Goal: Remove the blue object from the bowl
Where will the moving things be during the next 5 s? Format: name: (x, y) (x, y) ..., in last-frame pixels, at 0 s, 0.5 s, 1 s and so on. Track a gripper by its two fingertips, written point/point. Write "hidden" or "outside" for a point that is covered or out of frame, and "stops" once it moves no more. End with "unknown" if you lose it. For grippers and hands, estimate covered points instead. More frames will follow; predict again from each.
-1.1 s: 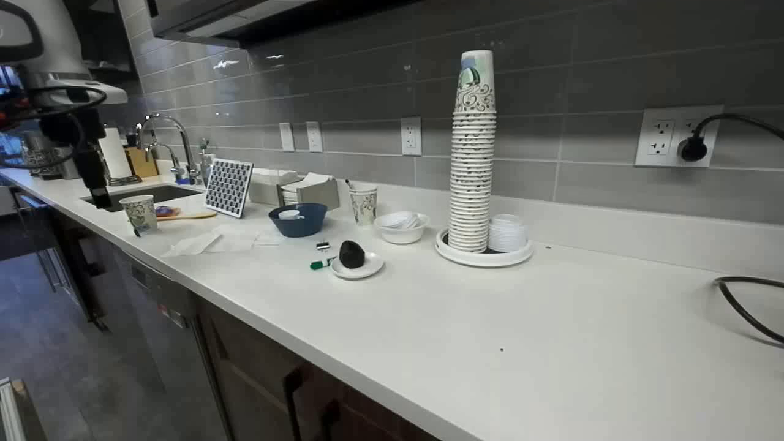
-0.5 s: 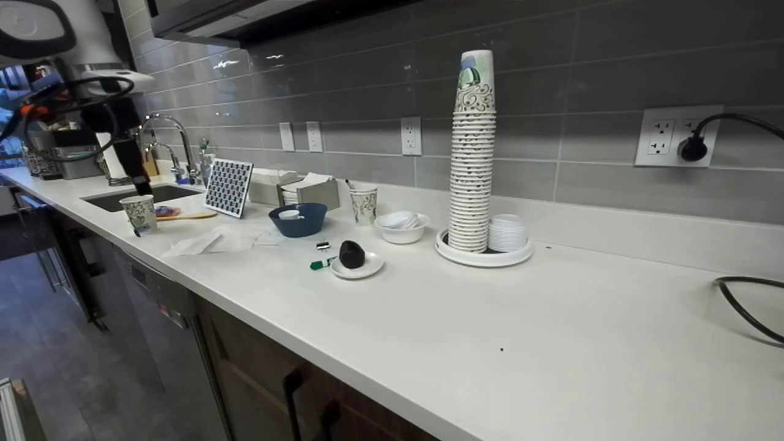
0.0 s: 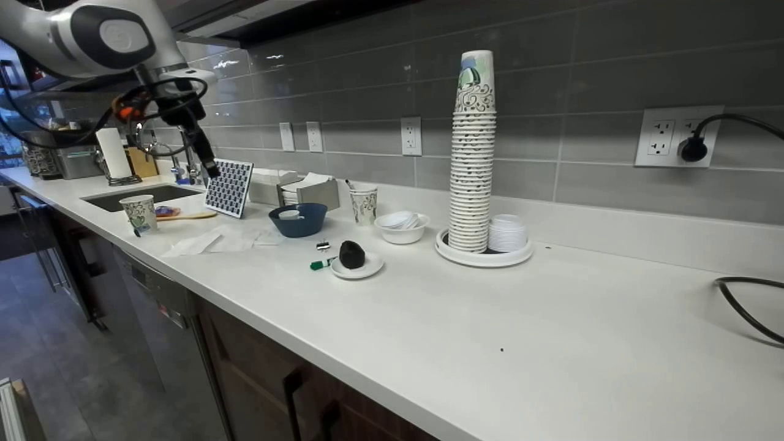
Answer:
gripper: (215, 176)/(209, 166) (241, 179)/(230, 170) (260, 180)/(252, 170) (279, 187)/(274, 183) (282, 190)/(277, 187) (292, 201)/(287, 198) (304, 214)/(298, 213) (307, 215)/(300, 216) (306, 218)/(301, 219) (305, 225)/(299, 225) (301, 229)/(299, 229)

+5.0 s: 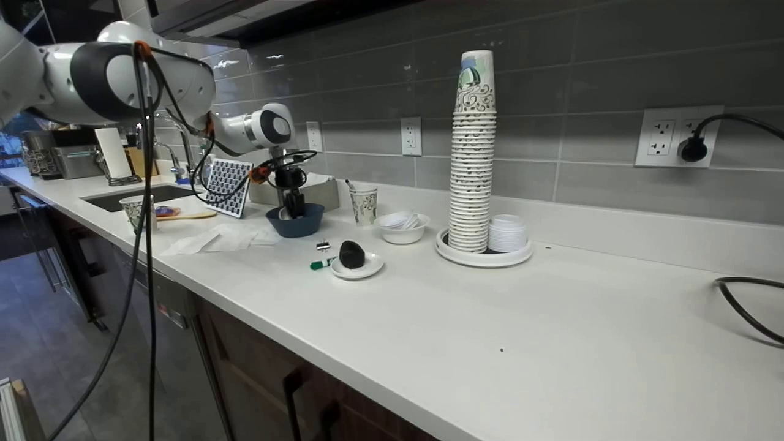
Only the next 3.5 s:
blue toy with yellow end: hidden hidden (302, 192) (321, 187) (330, 212) (341, 242) (337, 251) (337, 251)
gripper: (301, 229)/(299, 229) (300, 219)/(298, 219) (306, 193)/(304, 192) (325, 185)/(324, 184) (332, 212)/(332, 211) (343, 247)/(344, 242) (337, 247)/(339, 234) (313, 210)/(314, 198)

